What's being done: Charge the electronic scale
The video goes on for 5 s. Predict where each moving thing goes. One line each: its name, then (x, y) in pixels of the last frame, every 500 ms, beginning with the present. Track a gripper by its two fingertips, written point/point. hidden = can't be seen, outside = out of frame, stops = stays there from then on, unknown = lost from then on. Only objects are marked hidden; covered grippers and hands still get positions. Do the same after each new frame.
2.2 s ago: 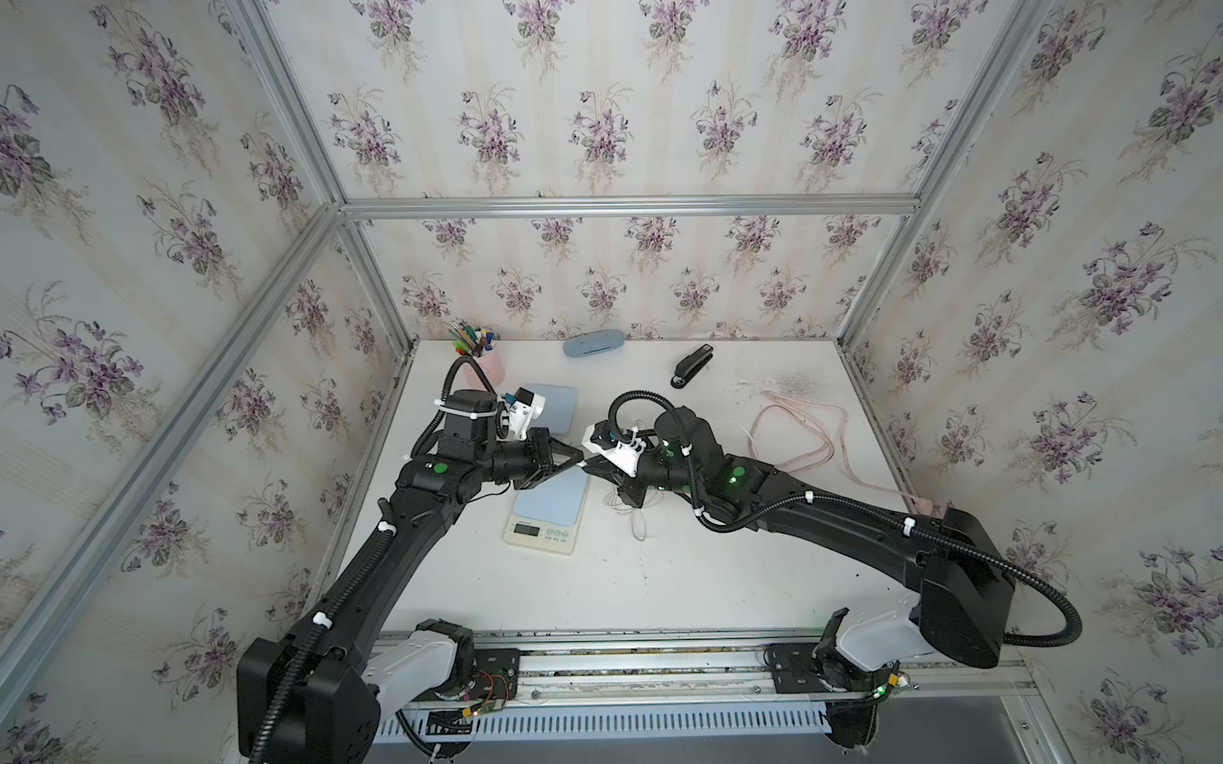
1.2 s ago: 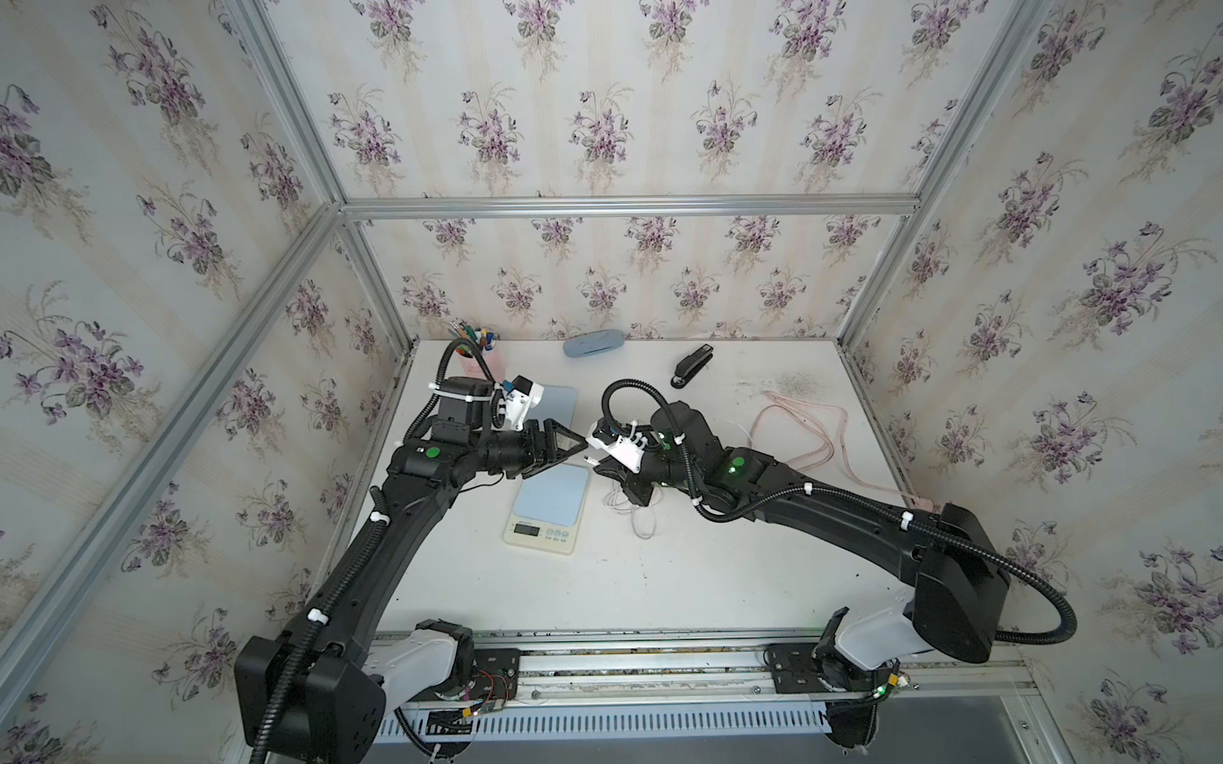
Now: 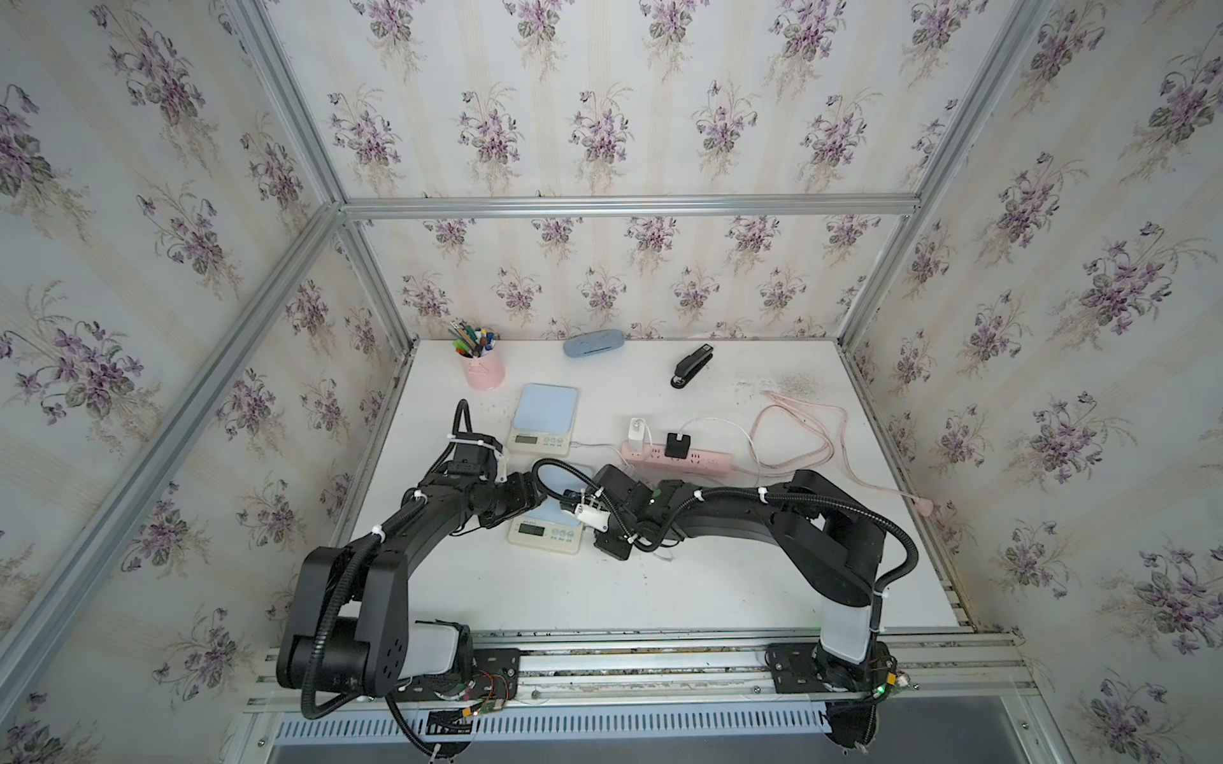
robot's left gripper: (518, 510)/(546, 497) (511, 515)/(541, 501) (512, 524)/(542, 509) (512, 524)/(543, 510) (512, 523)/(542, 509) (512, 525)/(541, 511) (512, 523)/(541, 509) (514, 535)/(542, 517) (515, 546)/(545, 526) (485, 537)/(526, 517) (499, 541)/(537, 521)

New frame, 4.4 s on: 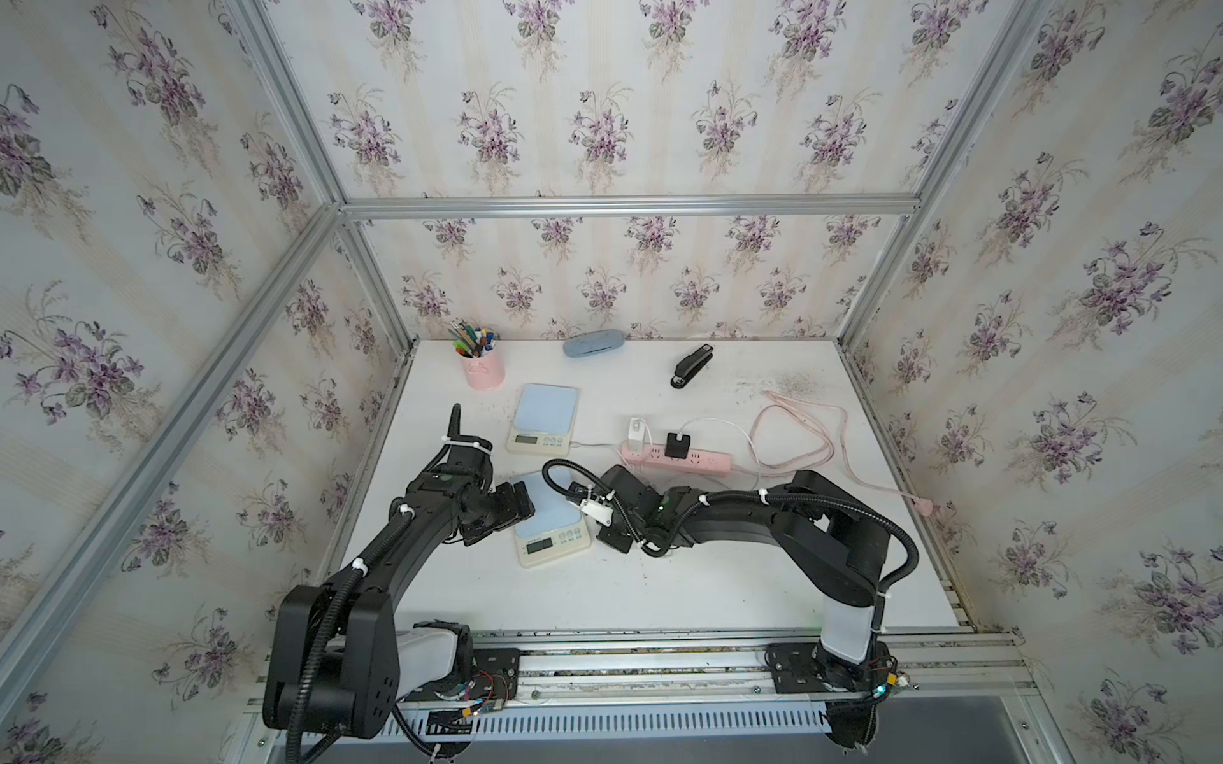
robot's right gripper: (602, 523)/(602, 523) (592, 544)/(592, 544) (585, 542)/(585, 542) (603, 547)/(603, 547) (598, 539)/(598, 538) stops

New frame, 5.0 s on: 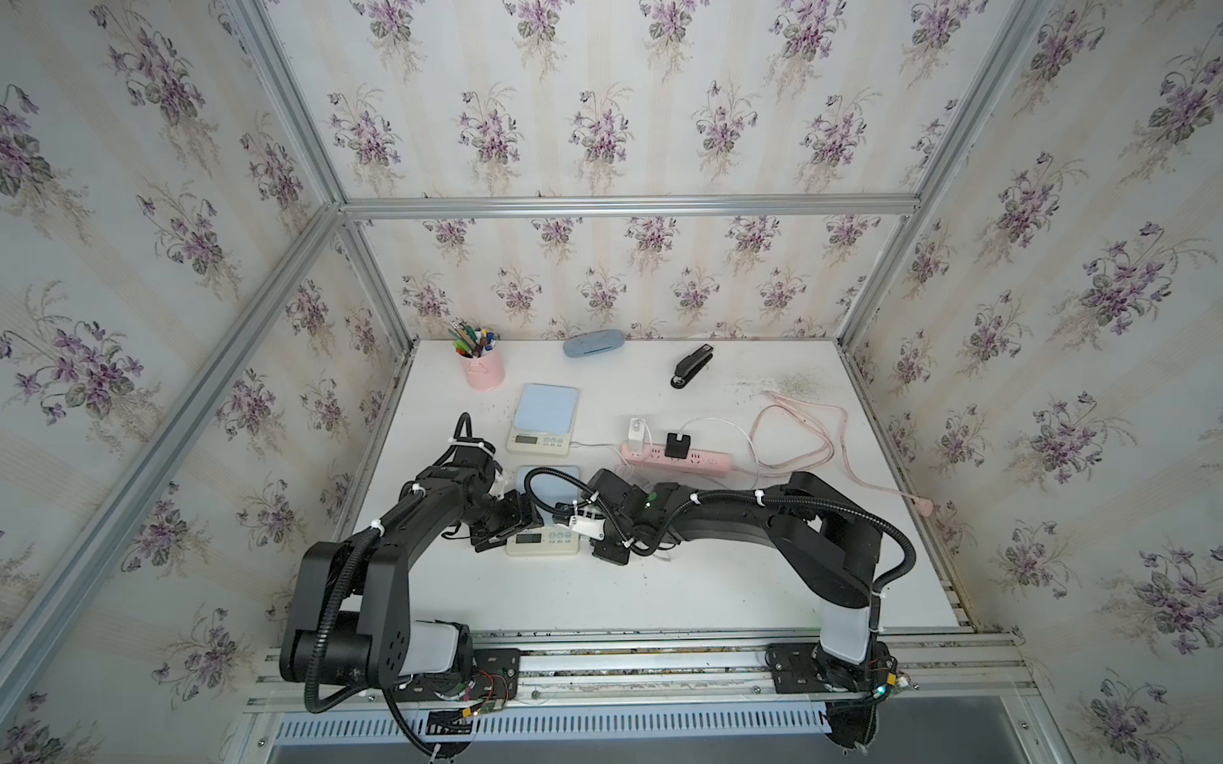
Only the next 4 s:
robot's left gripper: (509, 541)/(542, 524) (511, 542)/(544, 526) (513, 541)/(546, 528) (512, 534)/(548, 520) (500, 502)/(540, 488) (467, 383)/(519, 383) (465, 436)/(512, 438) (476, 452)/(521, 453) (480, 444)/(524, 447)
robot's right gripper: (595, 541)/(595, 540) (591, 542)/(591, 542) (589, 543)/(589, 543) (582, 544)/(586, 532) (580, 527)/(591, 499) (718, 375)/(772, 359) (821, 436)/(873, 451) (787, 442)/(834, 450) (776, 434)/(821, 439)

